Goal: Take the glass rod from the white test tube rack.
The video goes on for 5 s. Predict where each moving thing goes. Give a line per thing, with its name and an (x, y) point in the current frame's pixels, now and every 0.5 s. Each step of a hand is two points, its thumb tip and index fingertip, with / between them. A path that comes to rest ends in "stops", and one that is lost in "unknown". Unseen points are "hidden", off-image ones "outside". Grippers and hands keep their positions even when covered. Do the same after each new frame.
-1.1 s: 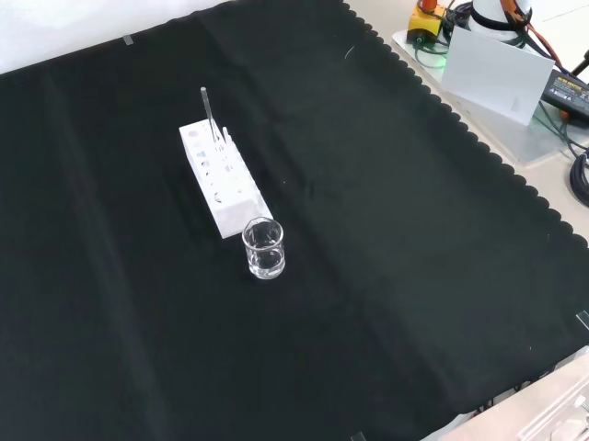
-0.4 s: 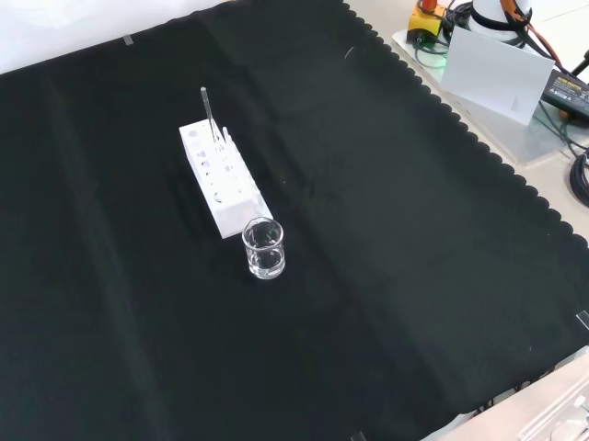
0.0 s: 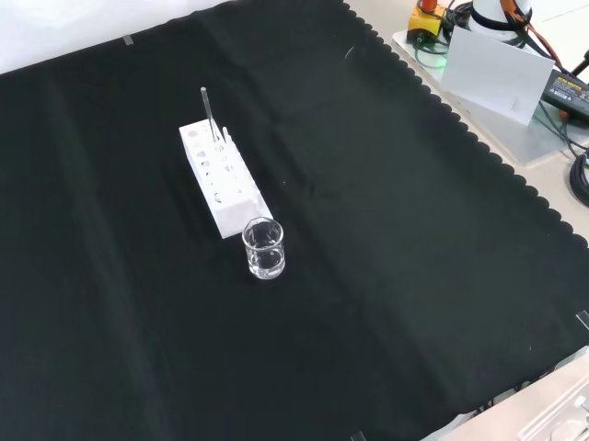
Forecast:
white five-fingered robot hand: outside outside outside outside outside outside (231, 58)/(168, 48) (225, 74)/(165, 68) (221, 84)/(163, 80) (220, 92)/(166, 90) (217, 94)/(172, 96)

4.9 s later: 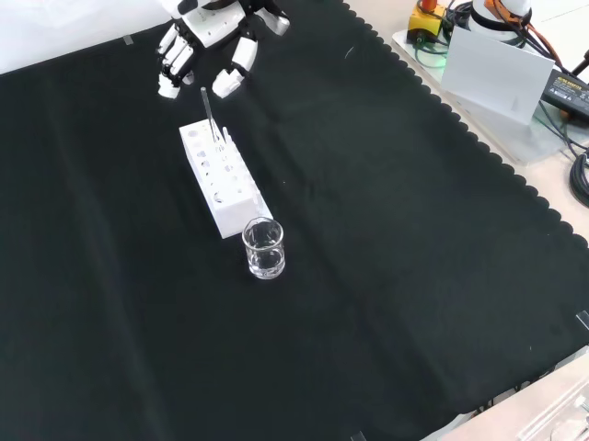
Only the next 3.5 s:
glass rod: (212, 129) (211, 129) (211, 129) (210, 126) (208, 120) (206, 113) (204, 95) (202, 81)
white five-fingered robot hand: (218, 93)/(171, 95) (215, 98)/(176, 101) (211, 103)/(181, 107) (208, 103)/(185, 107) (207, 95)/(189, 98) (205, 87)/(192, 89) (212, 61)/(198, 62) (218, 40)/(203, 40)

